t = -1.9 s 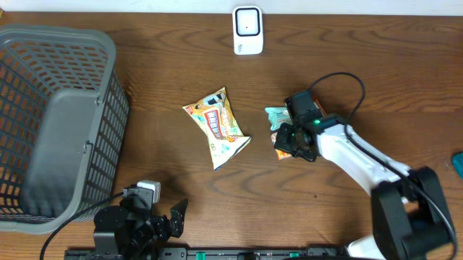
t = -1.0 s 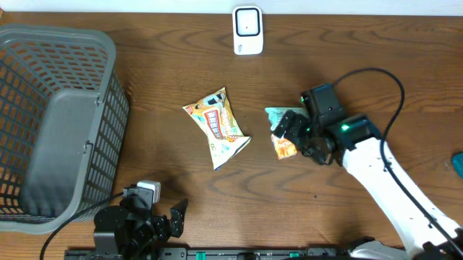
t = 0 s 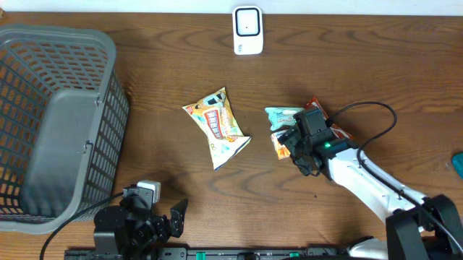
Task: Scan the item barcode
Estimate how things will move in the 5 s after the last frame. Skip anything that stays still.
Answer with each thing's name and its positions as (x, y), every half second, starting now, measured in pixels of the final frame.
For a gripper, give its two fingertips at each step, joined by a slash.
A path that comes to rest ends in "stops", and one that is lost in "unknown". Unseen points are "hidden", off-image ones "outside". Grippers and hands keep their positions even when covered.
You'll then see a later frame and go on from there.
small orange and white packet: (283, 144) (281, 145) (272, 154) (260, 182) (260, 189) (261, 192) (258, 194) (248, 176) (242, 129) (257, 87) (252, 42)
robot's right gripper: (284, 138)/(299, 159) (287, 148)/(288, 149) (274, 154)/(274, 154) (266, 192)/(267, 192) (267, 197)/(267, 197) (268, 197)/(268, 198) (267, 200)/(267, 200) (253, 182)/(253, 183) (244, 124)/(244, 124) (266, 86)/(267, 86) (264, 33)/(264, 33)

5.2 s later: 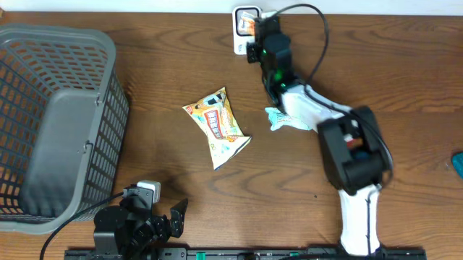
small orange and white packet: (250, 24) (246, 12) hidden hidden hidden hidden hidden (355, 138) (355, 145) (358, 147) (364, 152)
robot's right gripper: (257, 23)/(258, 23) (255, 15)/(255, 15) (271, 18)/(271, 18) (431, 15)/(431, 15) outside outside outside outside (344, 106)/(359, 119) (349, 135)/(364, 149) (355, 143)/(367, 154)

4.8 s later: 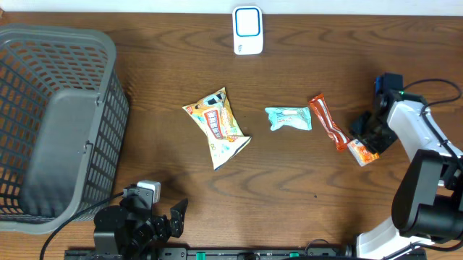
small orange and white packet: (363, 151) (365, 154) hidden hidden hidden (454, 125) stops
red snack bar: (329, 122) (331, 122) (331, 122) (331, 122) (331, 122) (330, 122) (329, 123) (328, 122) (328, 122) (326, 121) (321, 109)
robot's right gripper: (358, 138)/(367, 147) (367, 146)/(367, 146) (449, 111)/(449, 111) outside (444, 41)/outside (320, 76)/(357, 83) (320, 121)/(353, 138) (340, 130)/(359, 163) (345, 130)/(354, 160) (335, 122)/(342, 149) (334, 127)/(334, 127)

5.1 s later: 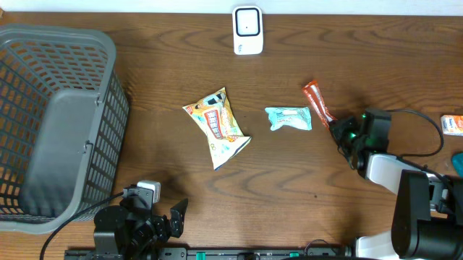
red snack bar: (320, 107) (303, 112) (288, 123) (275, 125) (269, 127) (278, 114) (289, 74) (288, 29) (274, 23) (265, 24) (253, 29)
robot's right gripper: (333, 125)/(333, 125) (324, 108)/(324, 108) (303, 129)/(303, 129) (298, 124)/(299, 123) (292, 120)/(292, 120) (299, 114)/(299, 113) (322, 80)/(322, 80) (301, 35)/(302, 35) (273, 21)/(274, 21) (269, 12)/(269, 11) (262, 10)/(262, 10)

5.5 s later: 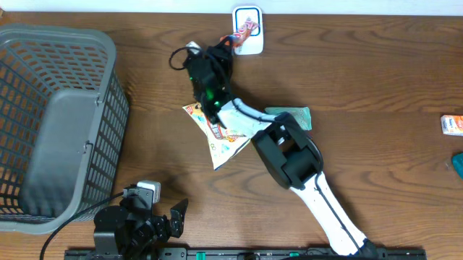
red snack bar: (241, 33) (246, 29) hidden hidden hidden hidden (450, 114) stops
robot's right gripper: (231, 39)/(231, 39) (236, 36)/(236, 36) (246, 41)/(246, 41) (364, 12)/(364, 12) (456, 67)/(456, 67) outside (452, 71)/outside (325, 77)/(363, 82) (290, 105)/(291, 105) (287, 130)/(287, 130) (287, 127)/(288, 127)

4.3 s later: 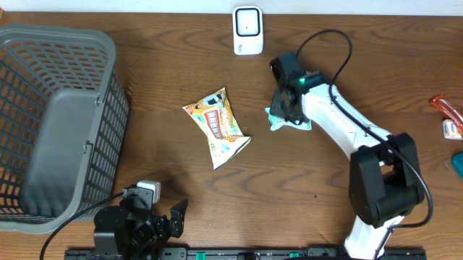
light teal wipes pack: (289, 118) (289, 118) (288, 118) (287, 117) (286, 126) (285, 142) (284, 157) (281, 164) (281, 135) (280, 115) (277, 105)
robot's right gripper: (287, 111)/(287, 111) (287, 133)/(287, 133) (279, 102)/(314, 109) (281, 113)/(292, 138) (285, 111)/(289, 125) (282, 122)/(282, 122) (284, 166)/(284, 167) (277, 168)/(277, 168) (287, 125)/(287, 125) (277, 117)/(277, 117) (273, 106)/(273, 106)

